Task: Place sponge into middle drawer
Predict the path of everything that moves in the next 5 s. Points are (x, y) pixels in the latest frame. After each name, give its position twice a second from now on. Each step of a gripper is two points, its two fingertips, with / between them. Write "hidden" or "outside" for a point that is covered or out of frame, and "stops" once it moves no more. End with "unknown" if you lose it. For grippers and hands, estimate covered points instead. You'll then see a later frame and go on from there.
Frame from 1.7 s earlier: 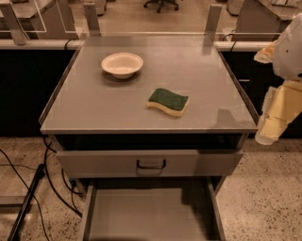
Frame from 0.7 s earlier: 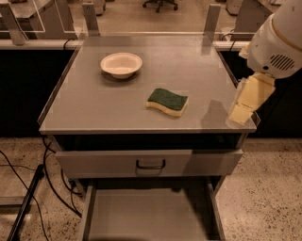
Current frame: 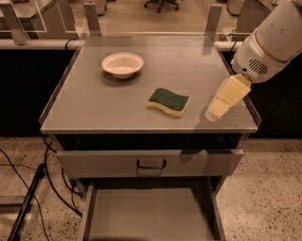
robot gripper: (211, 117)/(232, 63) (201, 117)/(224, 66) (191, 118)/(216, 70) (180, 118)/(205, 74) (166, 118)/(190, 77) (156, 119)/(180, 80) (156, 121)/(180, 83) (158, 122)/(180, 87) (159, 115)/(175, 90) (162, 109)/(172, 91) (167, 108)/(176, 89)

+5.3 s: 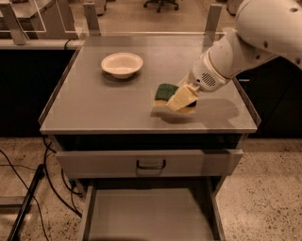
green and yellow sponge: (176, 98) (178, 102) (183, 109) (188, 130) (186, 159) (183, 178) (182, 182) (181, 196) (179, 208) (176, 216) (174, 224)
robot gripper: (170, 107)/(178, 87) (173, 112)/(179, 89) (176, 120)/(183, 94) (183, 143)/(188, 112) (182, 174)/(187, 140) (178, 193)/(182, 161) (177, 197)/(182, 165) (177, 210)/(181, 180) (176, 221)/(179, 193) (173, 228)/(176, 201) (170, 235)/(173, 209)

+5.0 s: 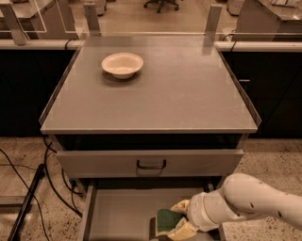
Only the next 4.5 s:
green and yellow sponge: (174, 224) (170, 220) (164, 216) (160, 214) (160, 215) (159, 215) (158, 213) (158, 212) stops
robot gripper: (170, 235)/(173, 209) (166, 231)/(170, 205) (161, 228)/(164, 203) (156, 225)/(160, 201) (156, 225)/(160, 202) (156, 225)/(159, 202) (154, 223)/(157, 201) (153, 223)/(157, 201) stops

